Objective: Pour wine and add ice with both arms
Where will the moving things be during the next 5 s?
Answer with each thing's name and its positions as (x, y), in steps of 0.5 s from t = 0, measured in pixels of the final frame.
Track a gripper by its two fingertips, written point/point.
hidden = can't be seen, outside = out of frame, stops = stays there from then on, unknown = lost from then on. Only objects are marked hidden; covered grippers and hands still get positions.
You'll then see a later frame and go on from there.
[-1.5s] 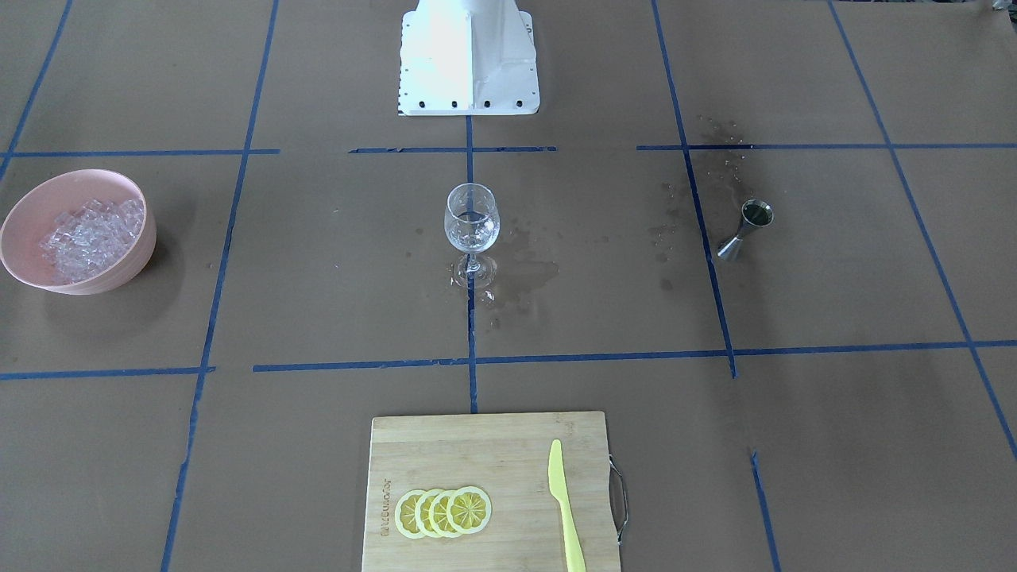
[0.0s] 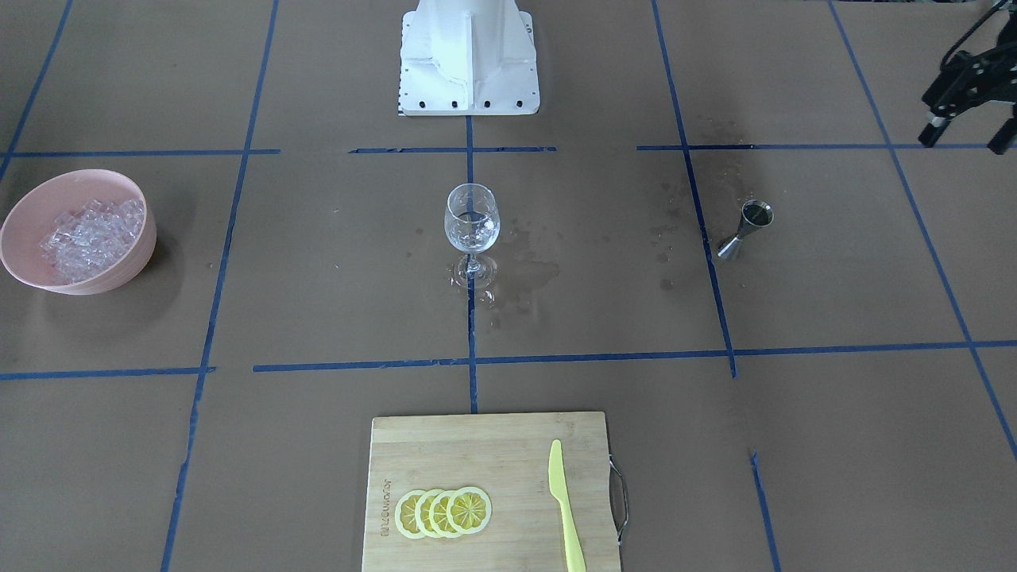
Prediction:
robot's left gripper: (997, 151)/(931, 145) (882, 145)/(828, 140) (799, 148)/(751, 150) (774, 167)/(729, 172) (767, 197)/(722, 203) (758, 217)/(714, 223) (759, 222)/(716, 227) (766, 227)/(726, 233) (760, 236)/(721, 242) (758, 243)/(721, 249) (760, 246)/(730, 252)

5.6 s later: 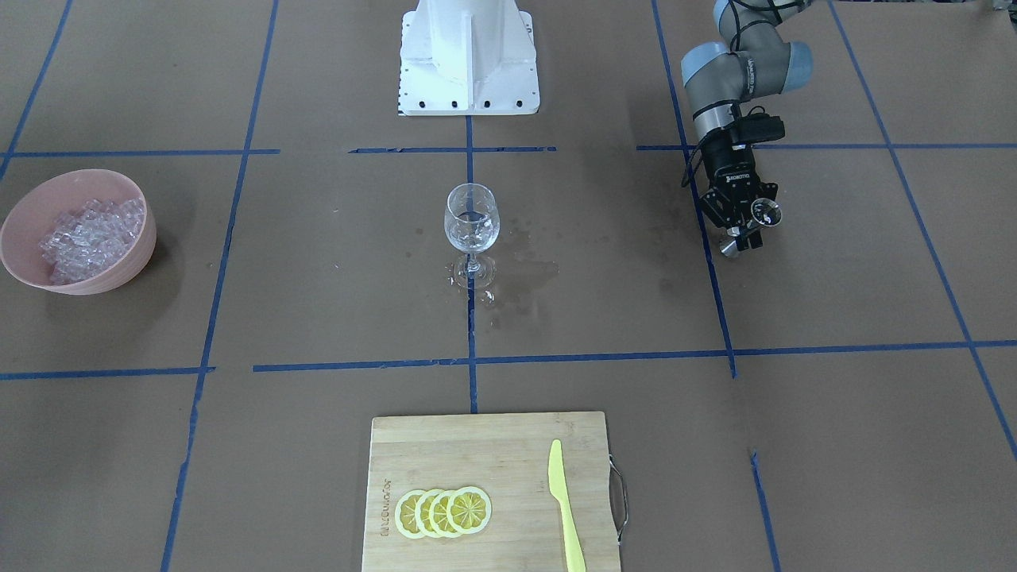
steel jigger: (752, 226) (746, 220) (741, 215) (736, 210) (703, 203) (672, 197) (639, 190) (586, 179) (536, 168) stops
robot's left gripper: (756, 249)/(745, 251) (778, 247)/(766, 249) (766, 240)/(753, 242) (742, 241)/(728, 243) (719, 238)/(704, 239) (659, 229)/(643, 229) (603, 214)/(587, 213) (561, 199)/(544, 198) (543, 203)/(527, 202) (547, 200)/(533, 202) (549, 198)/(536, 202)

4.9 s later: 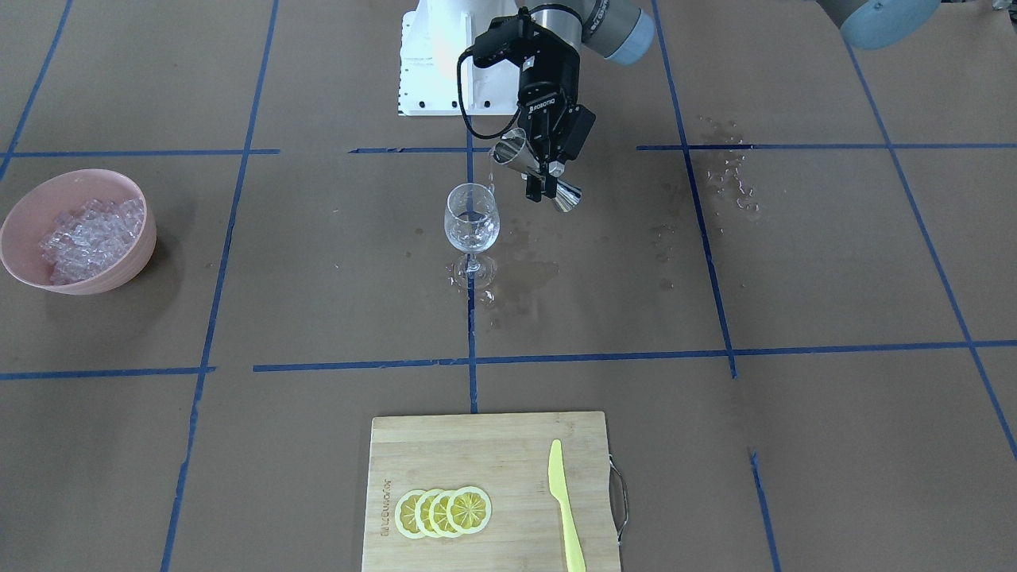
steel jigger: (536, 170) (532, 172) (528, 174) (529, 175) (531, 174) (532, 173) (538, 166) (550, 153) (562, 140) (618, 136) (717, 142)
robot's left gripper: (549, 198)/(536, 201) (540, 201)/(530, 205) (540, 201)/(531, 206) (539, 199)/(533, 205) (540, 197)/(538, 203) (542, 195)/(541, 201) (542, 191)/(540, 198) (560, 180)/(552, 187) (579, 165)/(565, 170) (629, 178)/(612, 179) (734, 188)/(718, 190)
robot's right gripper: outside outside outside outside outside outside outside outside (41, 236)/outside (56, 232)/outside (62, 231)/outside

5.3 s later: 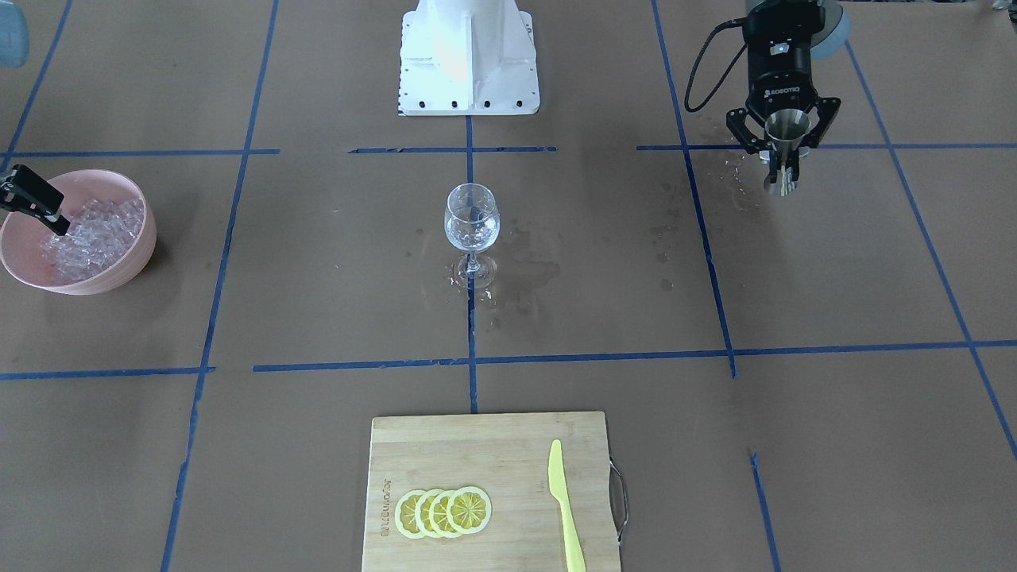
steel jigger: (783, 146) (798, 146) (799, 146) (798, 147) (798, 148) (795, 156) (789, 167) (774, 187) (763, 202) (758, 209) (754, 215)
clear ice cube: (83, 237) (83, 237) (83, 237) (83, 237) (83, 237) (73, 232) (66, 223) (68, 207) (69, 196) stops
robot's left gripper: (794, 180)/(776, 182) (810, 179)/(792, 181) (810, 180)/(792, 181) (809, 180)/(791, 182) (809, 181)/(791, 183) (806, 186)/(789, 187) (804, 202)/(788, 203) (791, 215)/(776, 215) (762, 235)/(749, 235) (763, 240)/(750, 240) (757, 244)/(745, 244)
robot's right gripper: (69, 231)/(6, 233) (100, 229)/(38, 228) (114, 226)/(57, 226) (114, 231)/(65, 231) (113, 235)/(69, 234) (95, 235)/(80, 235) (83, 223)/(67, 224) (92, 208)/(75, 210) (87, 194)/(71, 197) stops

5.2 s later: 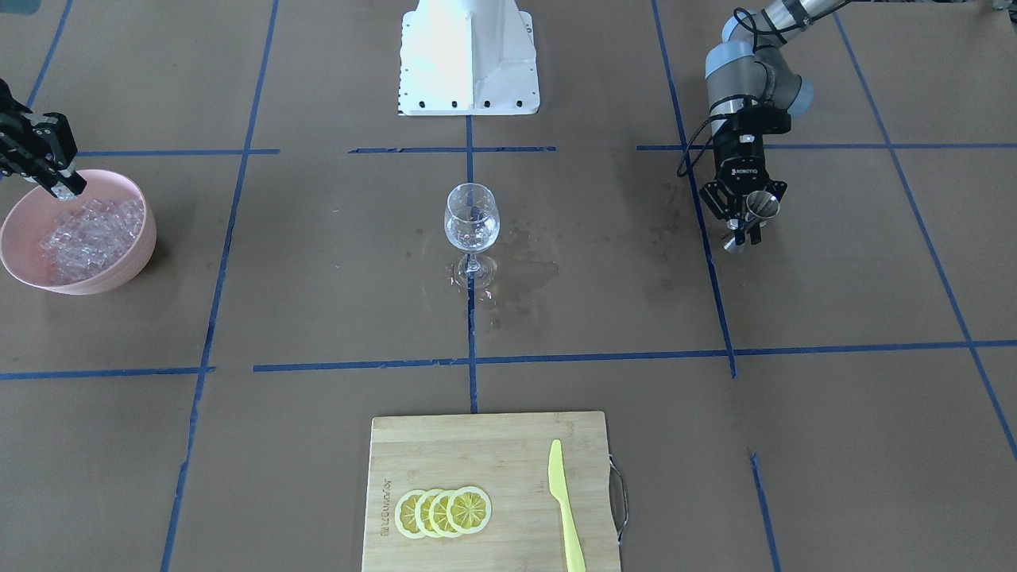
clear ice cube: (64, 191) (64, 191) (64, 191) (66, 191) (74, 192) (80, 192) (91, 193) (101, 194) (125, 195) (177, 192) (293, 179)
robot's left gripper: (755, 245)/(743, 245) (750, 245)/(737, 245) (749, 245)/(736, 245) (756, 244)/(729, 245) (758, 245)/(721, 245) (765, 241)/(713, 241) (766, 239)/(713, 237) (765, 227)/(714, 221) (763, 200)/(713, 189) (764, 155)/(716, 143) (771, 141)/(724, 131)
robot's right gripper: (85, 191)/(70, 194) (85, 191)/(69, 194) (84, 192)/(69, 194) (87, 192)/(71, 195) (96, 193)/(80, 197) (101, 192)/(85, 196) (104, 192)/(88, 196) (117, 193)/(101, 197) (157, 194)/(141, 199) (238, 185)/(223, 191) (327, 173)/(311, 178)

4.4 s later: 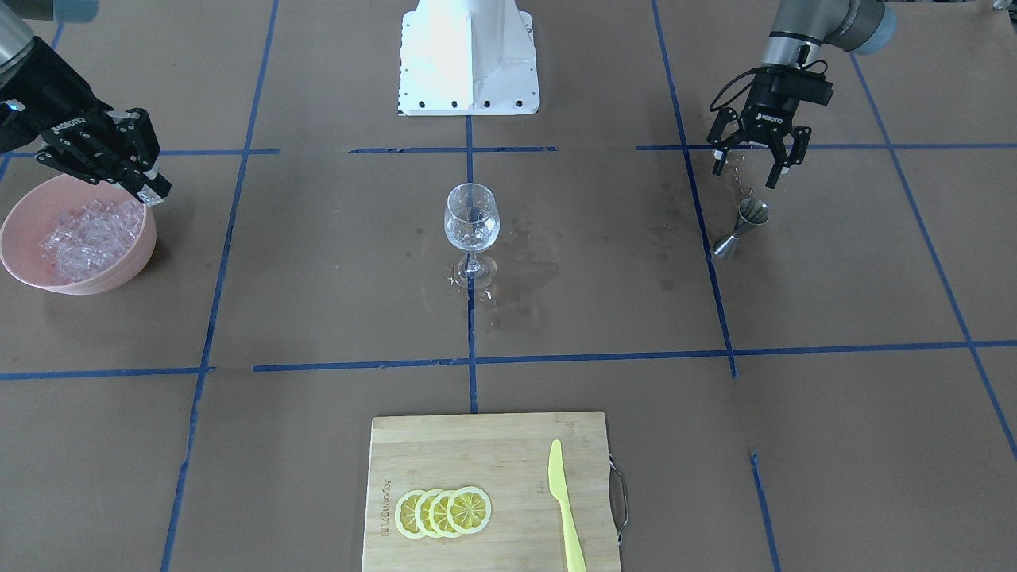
clear ice cube: (149, 195) (266, 182) (358, 174) (407, 175) (439, 178) (450, 182) (461, 186) (466, 198) (470, 214) (472, 226) (472, 226)
robot's left gripper: (766, 165)/(717, 152) (768, 142)/(721, 131) (785, 142)/(737, 132) (823, 140)/(768, 129) (886, 138)/(823, 124) (927, 140)/(859, 126) (931, 140)/(863, 127) (965, 145)/(895, 131) outside/(958, 145) outside/(1001, 156) outside
robot's right gripper: (215, 189)/(200, 194) (306, 175)/(290, 181) (402, 176)/(386, 181) (441, 179)/(425, 184) (459, 176)/(443, 181) (476, 182)/(460, 187) (479, 188)/(461, 194) (487, 185)/(426, 202) (397, 227)/(331, 240) (240, 274)/(168, 290) (87, 306)/(3, 326)

